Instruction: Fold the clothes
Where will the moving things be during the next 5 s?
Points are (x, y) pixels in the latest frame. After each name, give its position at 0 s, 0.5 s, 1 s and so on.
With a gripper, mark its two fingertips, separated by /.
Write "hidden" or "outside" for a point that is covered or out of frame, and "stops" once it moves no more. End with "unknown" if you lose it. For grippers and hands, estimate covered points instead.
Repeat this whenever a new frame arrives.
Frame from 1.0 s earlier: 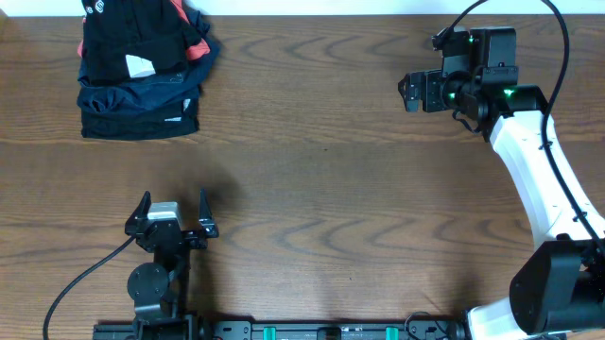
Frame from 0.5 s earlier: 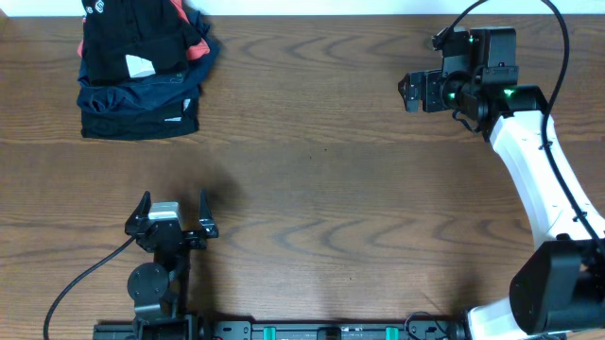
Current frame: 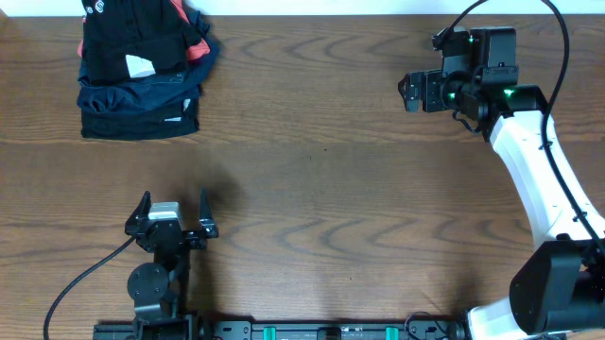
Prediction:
robot's right gripper: (401, 86)/(445, 79) (402, 94)/(446, 88) (427, 121)/(479, 112) (435, 173)/(489, 164) (431, 189)/(484, 181) (429, 193)/(480, 185) stops

